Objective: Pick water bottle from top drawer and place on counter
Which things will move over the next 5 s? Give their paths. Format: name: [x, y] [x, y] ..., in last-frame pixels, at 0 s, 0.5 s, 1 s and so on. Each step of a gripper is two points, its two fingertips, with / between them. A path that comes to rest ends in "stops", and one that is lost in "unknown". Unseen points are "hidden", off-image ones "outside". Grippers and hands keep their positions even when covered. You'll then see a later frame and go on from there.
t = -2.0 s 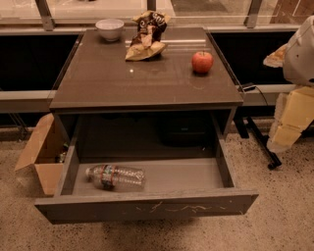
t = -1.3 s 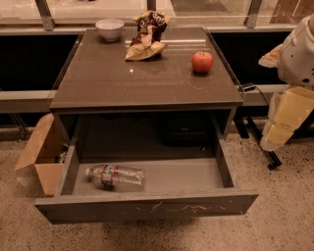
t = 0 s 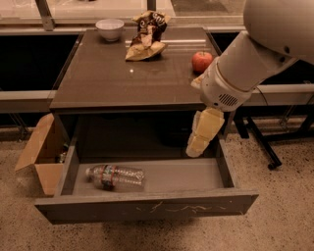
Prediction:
clear plastic water bottle: [117, 178] [117, 178] [117, 178] [117, 178] [117, 178] [117, 178] [118, 178] [116, 177] [116, 177] [117, 166] [118, 155]
robot gripper with yellow fingers: [191, 154]/[192, 84] [178, 164]/[179, 96] [164, 174]/[166, 107] [154, 181]/[156, 117] [148, 182]/[153, 121] [139, 179]/[145, 123] [129, 177]/[137, 125] [118, 179]/[129, 130] [111, 181]/[123, 133] [112, 176]/[122, 135] [113, 172]/[122, 137]

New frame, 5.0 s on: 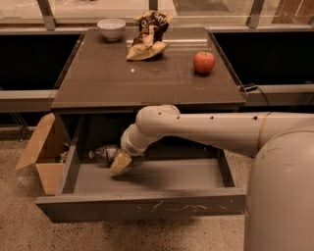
clear plastic water bottle: [118, 155] [117, 157] [118, 156] [118, 150] [119, 146] [113, 133] [101, 108] [103, 100] [104, 79] [105, 69] [104, 69]
robot gripper with yellow fingers: [113, 172]/[122, 137] [116, 164]/[120, 146] [118, 162]/[121, 147] [119, 156]/[121, 140] [120, 152]/[122, 135] [115, 140]/[116, 121] [104, 117]/[104, 93] [104, 109]/[105, 86] [106, 86]/[107, 65] [105, 76]/[107, 57] [104, 75]/[107, 57]

